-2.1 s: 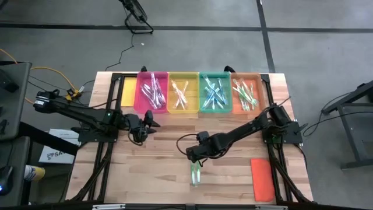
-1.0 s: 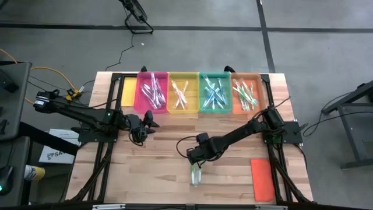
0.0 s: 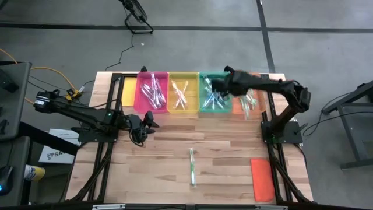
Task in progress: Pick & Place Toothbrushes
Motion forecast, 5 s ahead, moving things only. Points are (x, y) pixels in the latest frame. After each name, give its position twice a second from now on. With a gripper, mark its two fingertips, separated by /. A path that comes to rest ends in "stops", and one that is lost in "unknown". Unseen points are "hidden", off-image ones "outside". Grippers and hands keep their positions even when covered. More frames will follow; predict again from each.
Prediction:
wrapped green toothbrush: (244, 101) (243, 93) stops
wrapped green toothbrush: (192, 167) (192, 167) (192, 167) (192, 167) (192, 167) (192, 167) (192, 167) (192, 167) (207, 146) (225, 119) (242, 92)
robot's left gripper: (159, 126)/(156, 131) (159, 126)/(156, 131) (159, 127)/(156, 131) (159, 127)/(155, 131) (157, 131)/(152, 135) stops
robot's right gripper: (241, 89)/(242, 89) (248, 77)/(249, 77) (240, 89)/(247, 87) (208, 121)/(215, 119) (194, 151)/(200, 149) (190, 157)/(194, 155) (192, 156)/(196, 155) (190, 157)/(194, 155) (197, 145)/(197, 145) (240, 96)/(241, 96) (249, 75)/(249, 75)

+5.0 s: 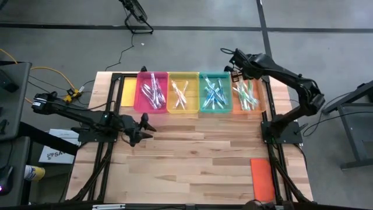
robot's left gripper: (156, 131)/(153, 136) (152, 127)/(151, 133) (152, 126)/(150, 133) (152, 125)/(151, 132) (152, 125)/(151, 132) (152, 125)/(151, 132) (152, 125)/(151, 132) (152, 125)/(151, 132) (151, 117)/(151, 124) (148, 99)/(150, 105) (151, 84)/(153, 90)
robot's right gripper: (249, 75)/(249, 75) (248, 88)/(250, 87) (243, 88)/(251, 85) (241, 105)/(247, 103) (244, 110)/(251, 109) (246, 103)/(253, 102) (244, 107)/(252, 106) (246, 105)/(254, 105) (244, 100)/(252, 99) (230, 92)/(236, 89) (225, 95)/(230, 90)

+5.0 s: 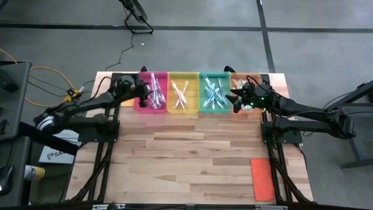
robot's left gripper: (151, 84)/(153, 90) (157, 82)/(158, 88) (154, 82)/(156, 87) (156, 84)/(158, 90) (155, 92)/(156, 99) (150, 105)/(152, 112) (149, 111)/(151, 118) (148, 109)/(150, 116) (148, 110)/(150, 117) (150, 118)/(149, 125) (149, 119)/(149, 127)
robot's right gripper: (225, 95)/(230, 90) (226, 96)/(230, 91) (226, 98)/(231, 93) (226, 97)/(231, 93) (221, 105)/(224, 99) (225, 116)/(226, 110) (224, 125)/(225, 118) (227, 124)/(228, 116) (233, 127)/(233, 119) stops

